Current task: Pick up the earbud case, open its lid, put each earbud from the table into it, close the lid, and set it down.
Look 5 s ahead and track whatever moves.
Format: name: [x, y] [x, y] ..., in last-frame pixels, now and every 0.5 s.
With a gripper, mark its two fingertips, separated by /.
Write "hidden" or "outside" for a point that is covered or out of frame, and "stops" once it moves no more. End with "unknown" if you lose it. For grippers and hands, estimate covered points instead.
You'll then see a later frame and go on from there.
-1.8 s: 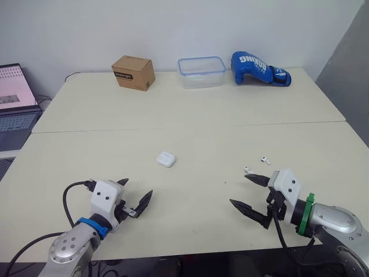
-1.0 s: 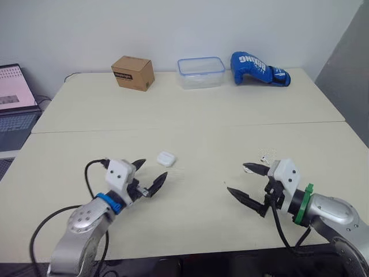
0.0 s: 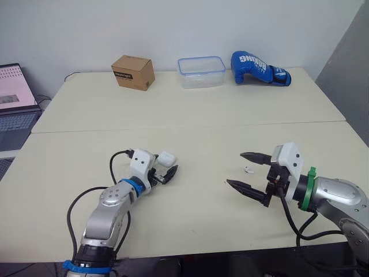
white earbud case: [167, 159] [167, 159] [167, 159] [167, 159] [167, 159] [179, 154] [194, 148] [206, 143] [211, 142] stops
left gripper: [159, 155]/[178, 165] [157, 155]/[177, 164] [157, 156]/[176, 167] [158, 156]/[177, 166] [159, 156]/[175, 164] [173, 149]/[185, 161] [189, 140]/[197, 158] [204, 132]/[208, 156] [209, 130]/[212, 155] [210, 129]/[212, 154] [207, 131]/[210, 155]
right gripper: [240, 155]/[226, 180] [240, 156]/[226, 181] [239, 157]/[225, 182] [240, 158]/[225, 183] [240, 160]/[226, 184] [232, 157]/[221, 174] [220, 153]/[214, 161] [210, 149]/[207, 150] [204, 147]/[201, 148] [204, 146]/[200, 147] [206, 146]/[203, 147]

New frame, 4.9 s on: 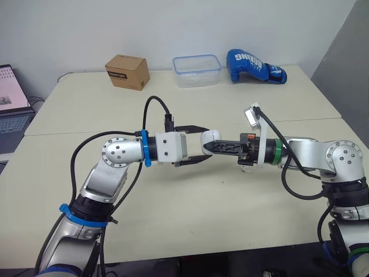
white earbud case: [211, 143] [212, 146] [214, 150] [209, 157] [200, 159] [198, 158] [197, 159] [197, 160] stops
left gripper: [210, 130]/[213, 155] [196, 134]/[201, 159] [183, 138]/[189, 163] [187, 146]/[190, 170] [192, 151]/[194, 168] [195, 154]/[197, 167] [195, 154]/[197, 168] [194, 153]/[195, 170] [194, 153]/[196, 172] [195, 156]/[196, 169] [195, 158]/[196, 168]
right gripper: [206, 145]/[203, 146] [209, 147]/[205, 152] [212, 149]/[208, 159] [209, 154]/[205, 166] [201, 154]/[197, 167] [199, 153]/[196, 165] [199, 154]/[196, 167] [198, 155]/[195, 168] [198, 156]/[194, 169] stops

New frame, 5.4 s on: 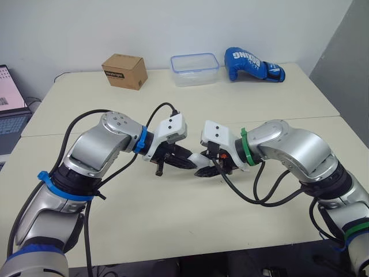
white earbud case: [199, 162] [191, 158] [190, 154] [195, 149] [194, 151] [193, 152] [188, 133] [179, 140] [182, 141] [184, 143] [184, 145]
left gripper: [195, 157]/[197, 167] [188, 154]/[190, 164] [188, 152]/[191, 160] [193, 147]/[196, 155] [191, 150]/[195, 159] [190, 154]/[194, 162] [186, 134]/[190, 141] [176, 141]/[181, 148] [180, 143]/[185, 150] [182, 145]/[187, 152] [182, 147]/[186, 154]
right gripper: [199, 154]/[194, 174] [209, 151]/[206, 167] [206, 143]/[202, 157] [202, 143]/[196, 159] [201, 138]/[195, 153] [200, 133]/[195, 146] [209, 138]/[204, 152] [239, 157]/[235, 169] [242, 159]/[239, 172] [243, 163]/[241, 172] [244, 166]/[243, 172]

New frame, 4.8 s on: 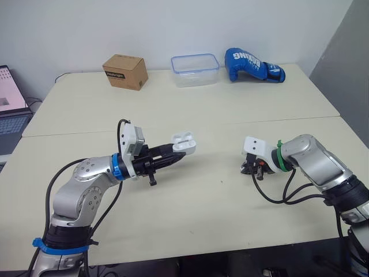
white earbud case: [184, 144] [184, 147] [189, 149] [193, 150] [195, 151] [196, 151] stops
white earbud: [244, 169] [251, 169] [254, 171] [257, 174] hidden hidden hidden hidden hidden hidden hidden
left gripper: [182, 146]/[186, 153] [183, 149]/[187, 156] [187, 150]/[191, 158] [190, 151]/[194, 159] [192, 152]/[196, 160] [193, 152]/[197, 160] stops
right gripper: [242, 166]/[240, 171] [248, 167]/[247, 173] [251, 168]/[252, 176] [255, 169]/[256, 180] [255, 170]/[257, 182] [255, 171]/[256, 182] [254, 172]/[256, 182] [253, 173]/[255, 182] [252, 174]/[254, 181] stops

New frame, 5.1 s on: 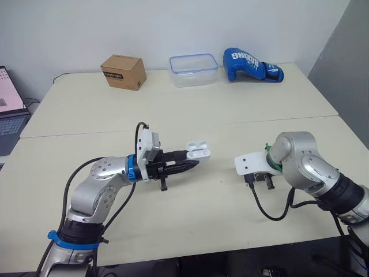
white earbud case: [198, 152] [192, 145] [193, 142] [193, 135] [195, 133] [198, 133] [203, 130] [203, 130] [205, 129] [205, 128] [198, 129]
white earbud: hidden [225, 160] [216, 128] [205, 128] [201, 131] [199, 125] [199, 122] [198, 125] [199, 126] [201, 126] [194, 130]
left gripper: [195, 154]/[199, 162] [190, 147]/[194, 154] [191, 144]/[195, 151] [191, 137]/[195, 144] [194, 135]/[198, 142] [197, 135]/[201, 142] [201, 132]/[205, 140] [202, 132]/[206, 139] [203, 131]/[207, 138] [203, 129]/[207, 137] [195, 131]/[199, 138]
right gripper: [251, 176]/[253, 180] [223, 158]/[221, 163] [214, 126]/[210, 131] [204, 125]/[200, 131] [200, 129]/[196, 134] [199, 123]/[194, 128] [198, 120]/[193, 124] [198, 123]/[193, 128] [202, 123]/[195, 129] [210, 121]/[195, 130] [242, 118]/[234, 134]

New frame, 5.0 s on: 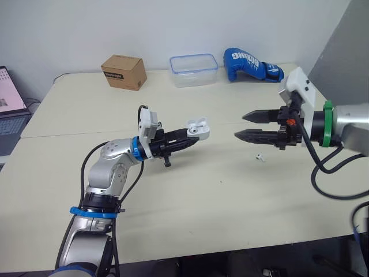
white earbud case: [198, 129] [198, 139] stops
white earbud: [194, 130] [193, 140] [190, 141] [190, 141] [190, 142] stops
left gripper: [195, 131]/[199, 138] [195, 140]/[199, 149] [193, 142]/[197, 150] [193, 142]/[197, 150] [193, 142]/[197, 150] stops
right gripper: [242, 118]/[234, 134] [254, 139]/[249, 155] [258, 150]/[253, 161] [258, 155]/[254, 162] [259, 158]/[258, 165] [260, 159]/[260, 166] [260, 157]/[259, 165] [260, 153]/[258, 167] [260, 150]/[258, 172] stops

